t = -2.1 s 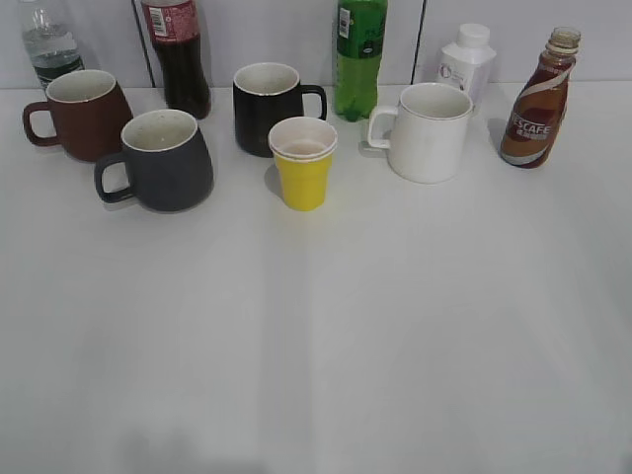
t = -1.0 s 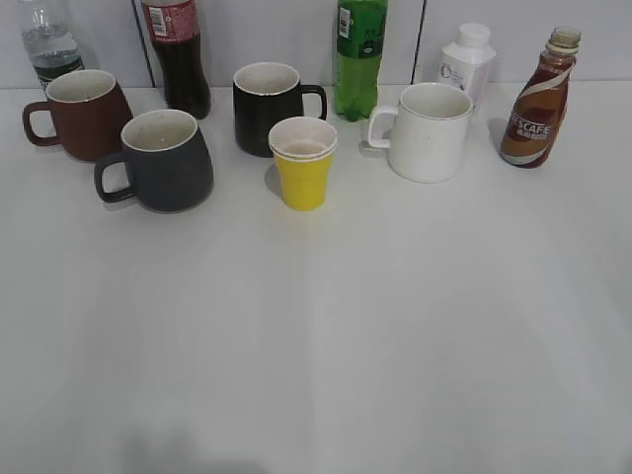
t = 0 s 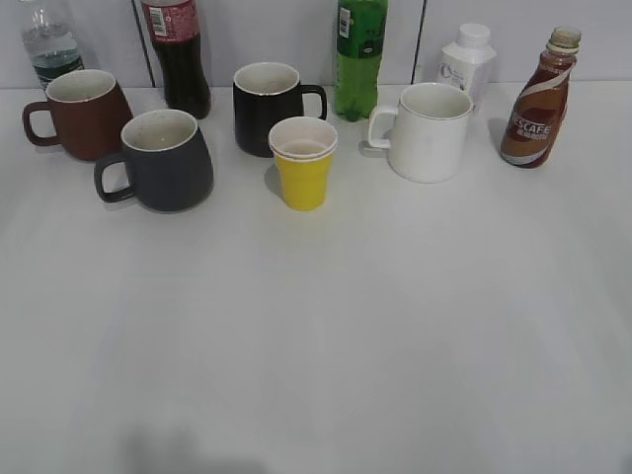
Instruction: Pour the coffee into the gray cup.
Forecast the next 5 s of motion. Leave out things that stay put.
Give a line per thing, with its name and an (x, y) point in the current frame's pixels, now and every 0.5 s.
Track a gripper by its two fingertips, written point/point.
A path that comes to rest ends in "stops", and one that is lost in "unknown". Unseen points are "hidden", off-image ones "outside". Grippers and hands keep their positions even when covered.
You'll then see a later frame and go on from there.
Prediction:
robot's left gripper: outside outside outside outside/(53, 176) (39, 184)/(88, 190) (67, 181)/(112, 187) (78, 166)/(119, 169) (95, 149)/(125, 151) (106, 149)/(129, 152) (110, 146)/(128, 149) (120, 146)/(123, 146)

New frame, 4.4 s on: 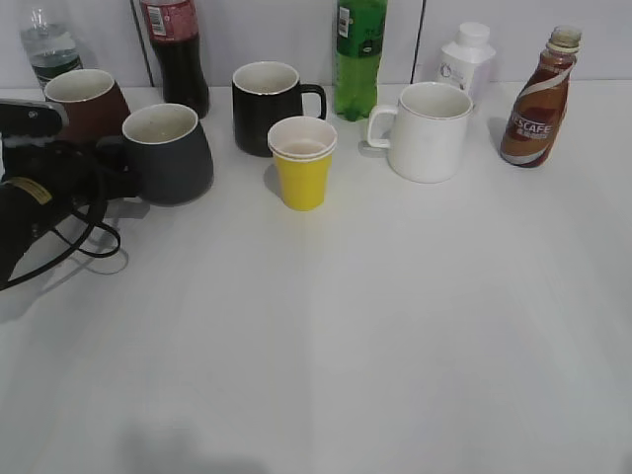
dark gray mug: (163, 154) (162, 158) (160, 163) (159, 167) (168, 182) (177, 192) stops
robot's left gripper: (109, 146)/(128, 148) (119, 146)/(123, 146) (119, 127)/(122, 128) (121, 142)/(124, 143) (141, 133)/(144, 135) (151, 138)/(154, 141) stops
robot's right gripper: outside outside outside outside outside outside outside (611, 94)/outside (551, 157)/(611, 155) (525, 132)/(585, 131) (511, 125)/(568, 125)

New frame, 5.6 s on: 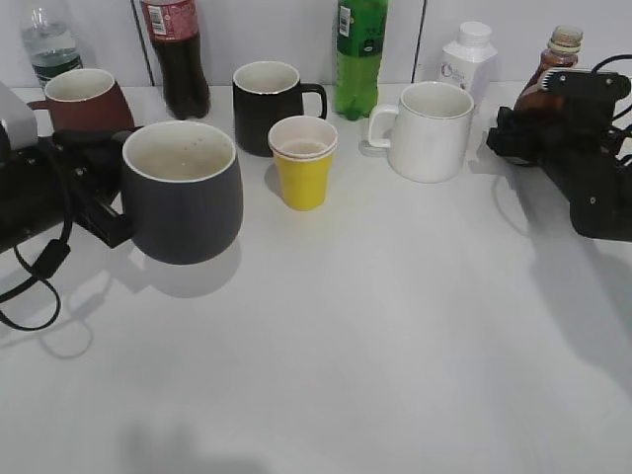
dark gray mug: (177, 192) (177, 192) (177, 192) (177, 192) (177, 192) (177, 192) (185, 199) (193, 207) (201, 216) (203, 219) (207, 222)
brown Nescafe coffee bottle: (538, 103) (543, 97) (557, 69) (562, 43) (472, 45) (379, 47) (357, 57) (338, 67) (319, 76) (314, 84) (310, 90)
robot's left gripper: (150, 139)/(153, 141) (150, 139)/(153, 141) (150, 139)/(153, 141) (150, 139)/(153, 141) (150, 139)/(153, 141) (151, 139)/(154, 142) (173, 150)/(176, 153) (180, 153)/(183, 156) (183, 156)/(186, 159) (185, 159)/(188, 162) (196, 163)/(199, 166)
robot's right gripper: (504, 115)/(556, 117) (507, 112)/(550, 112) (520, 82)/(565, 81) (518, 47)/(567, 40) (420, 30)/(470, 15) (330, 58)/(379, 37) (293, 85)/(337, 51) (295, 98)/(326, 43) (301, 102)/(320, 39) (305, 102)/(315, 39) (309, 102)/(312, 39)

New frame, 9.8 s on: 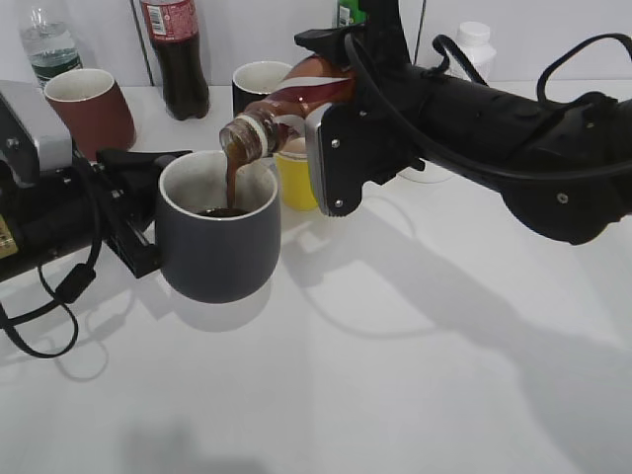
brown Nescafe coffee bottle: (306, 97) (306, 97) (306, 95) (306, 94) (306, 93) (305, 94) (305, 95) (304, 96) (300, 101) (295, 99) (295, 71)
robot's right gripper: (312, 98)/(306, 37) (312, 97)/(306, 37) (313, 95)/(306, 34) (313, 94)/(305, 34) (312, 91)/(305, 30) (311, 91)/(303, 31) (311, 91)/(303, 31) (312, 91)/(302, 31) (312, 89)/(302, 29) (274, 128)/(287, 65) (255, 105)/(299, 68)

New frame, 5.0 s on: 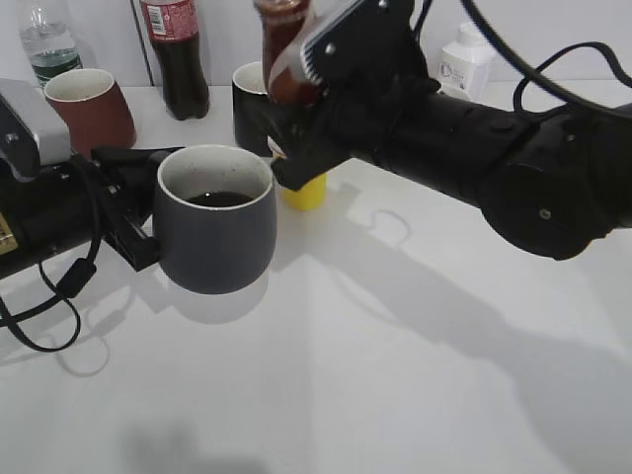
dark gray mug: (208, 218) (207, 214) (147, 155) (111, 133) (149, 149) (164, 149) stops
brown Nescafe coffee bottle: (295, 71) (303, 58) (303, 56) (302, 53) (302, 52) (302, 52) (302, 52) (302, 52) (302, 52) (325, 48) (436, 29)
robot's left gripper: (189, 160)/(192, 162) (187, 157)/(190, 160) (106, 118)/(110, 119) (67, 106)/(71, 107) (110, 124)/(113, 125) (129, 125)/(132, 126) (129, 126)/(140, 129) (120, 137)/(140, 142) (104, 143)/(126, 148) (63, 122)/(89, 128) outside/(28, 89)
robot's right gripper: (255, 105)/(299, 68) (252, 97)/(300, 71) (251, 95)/(299, 69) (250, 92)/(299, 66) (250, 91)/(298, 65) (250, 91)/(299, 65) (250, 91)/(299, 65) (250, 91)/(299, 65) (250, 91)/(299, 65) (256, 89)/(305, 65) (350, 55)/(399, 40)

